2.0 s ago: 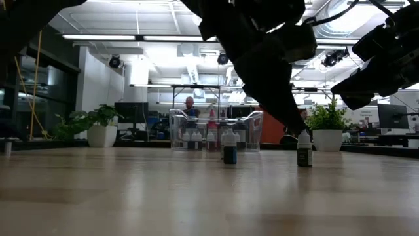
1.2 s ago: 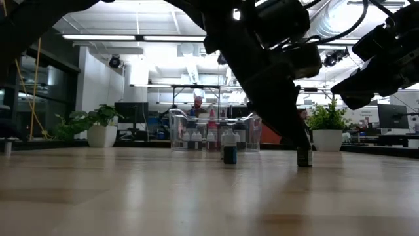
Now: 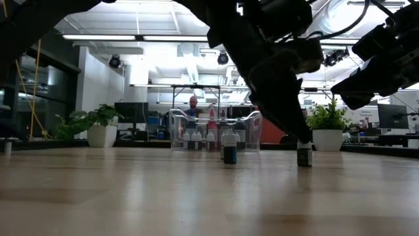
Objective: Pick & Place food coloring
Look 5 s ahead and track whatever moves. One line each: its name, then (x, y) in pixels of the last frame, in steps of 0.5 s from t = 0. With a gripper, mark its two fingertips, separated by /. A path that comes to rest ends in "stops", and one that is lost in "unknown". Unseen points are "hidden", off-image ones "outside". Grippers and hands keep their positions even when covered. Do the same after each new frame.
green food coloring bottle: (304, 149) (304, 149) (304, 149) (304, 149) (304, 149) (304, 149) (305, 146) (306, 140) (275, 104) (247, 95) (226, 92)
robot's left gripper: (305, 142)/(307, 141) (304, 142)/(306, 142) (304, 143)/(307, 142) (303, 145)/(305, 146) (303, 149)/(305, 150) (306, 148)/(308, 149) (306, 148)/(309, 148) (308, 139)/(309, 139) (277, 104)/(279, 103) (233, 83)/(236, 81) (224, 92)/(226, 91)

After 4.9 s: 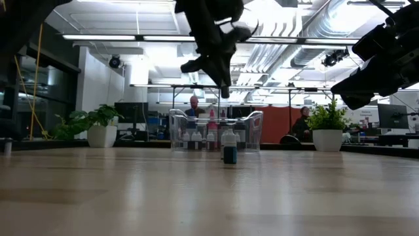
green food coloring bottle: (225, 88) (231, 107) (237, 124) (239, 133) (240, 137) (240, 140) stops
robot's left gripper: (225, 88)/(228, 87) (223, 108)/(226, 108) (235, 116)/(238, 115) (242, 123)/(244, 123) (240, 129)/(243, 129) (240, 135)/(247, 135) (243, 130)/(251, 130) (240, 104)/(248, 104) (212, 62)/(218, 60) (207, 54)/(209, 48) (224, 81)/(219, 74)

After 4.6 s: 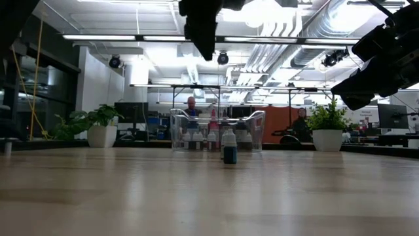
blue food coloring bottle: (230, 147) (230, 147) (230, 147) (230, 147) (229, 147) (229, 147) (230, 147) (230, 147) (235, 131) (234, 88) (223, 74)
robot's left gripper: (209, 60)/(211, 54) (220, 92)/(211, 87) (235, 108)/(220, 109) (239, 114)/(222, 118) (240, 131)/(224, 135) (242, 143)/(226, 147) (241, 145)/(226, 149) (237, 146)/(229, 148) (237, 138)/(232, 139) (237, 89)/(236, 85) (229, 78)/(232, 75)

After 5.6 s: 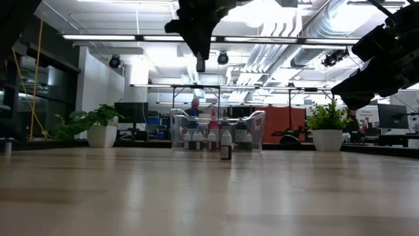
blue food coloring bottle: (200, 62) (211, 85) (221, 107) (229, 118) (234, 128) (232, 137) (231, 139) (228, 140) (230, 142) (232, 145) (234, 147)
robot's left gripper: (202, 61)/(205, 60) (215, 67)/(218, 67) (221, 98)/(224, 98) (232, 113)/(235, 113) (233, 126)/(235, 126) (233, 132)/(236, 132) (230, 133)/(236, 134) (226, 133)/(232, 134) (232, 105)/(238, 106) (232, 80)/(236, 80) (220, 64)/(224, 63)

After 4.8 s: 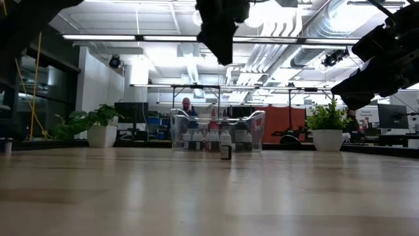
robot's left gripper: (226, 66)/(230, 65) (199, 77)/(202, 74) (172, 93)/(178, 89) (176, 92)/(181, 87) (185, 116)/(189, 114) (217, 114)/(218, 112) (220, 124)/(223, 124) (224, 128)/(227, 131) (224, 134)/(226, 138) (224, 142)/(226, 146) (225, 142)/(227, 145)

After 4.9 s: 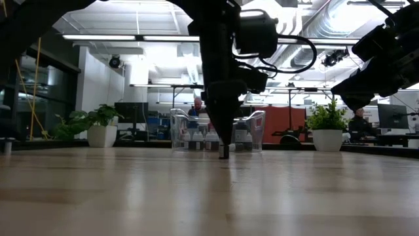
dark-labelled food coloring bottle: (224, 145) (221, 131) (218, 118) (211, 99) (197, 71) (200, 64) (208, 65) (213, 90) (211, 113) (203, 123) (206, 130)
robot's left gripper: (224, 142)/(226, 145) (224, 143)/(224, 144) (221, 141)/(222, 142) (215, 95)/(215, 94) (195, 65)/(196, 65) (206, 59)/(206, 58) (209, 61)/(209, 61) (214, 87)/(213, 87) (212, 106)/(210, 106) (204, 120)/(202, 120) (207, 126)/(205, 127)

